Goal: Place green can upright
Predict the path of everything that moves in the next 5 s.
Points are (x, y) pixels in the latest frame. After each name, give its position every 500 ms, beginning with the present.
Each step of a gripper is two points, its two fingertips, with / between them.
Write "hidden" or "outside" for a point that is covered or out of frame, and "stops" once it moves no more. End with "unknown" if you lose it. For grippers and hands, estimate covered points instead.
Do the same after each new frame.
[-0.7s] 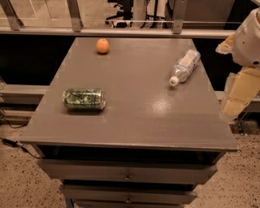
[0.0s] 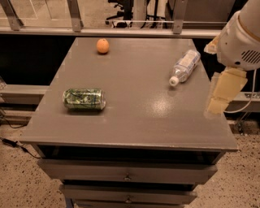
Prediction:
green can: (84, 99) (84, 99) (84, 99) (84, 99) (84, 99) (84, 99) (84, 99) (86, 97) (89, 92) (98, 81) (108, 67)
robot gripper: (210, 115)/(206, 50) (172, 110)/(172, 48) (133, 105)/(139, 46) (111, 105)/(117, 47) (93, 108)/(99, 50) (84, 114)/(87, 56) (75, 118)/(76, 61) (74, 113)/(76, 82) (76, 106)/(79, 84) (83, 92)/(87, 72) (92, 74)/(96, 54)

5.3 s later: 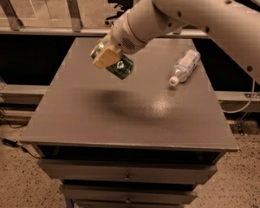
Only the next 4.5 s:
green can: (113, 60) (118, 59) (124, 65) (131, 74) (134, 81) (134, 87) (134, 93) (139, 95) stops
robot gripper: (95, 65)/(100, 43) (101, 60)/(111, 38) (109, 65)/(119, 43) (117, 73)/(126, 53) (121, 80)/(129, 60) (122, 87)/(130, 67) (123, 94)/(131, 73) (131, 105)/(142, 74) (149, 117)/(162, 68) (171, 114)/(182, 65)

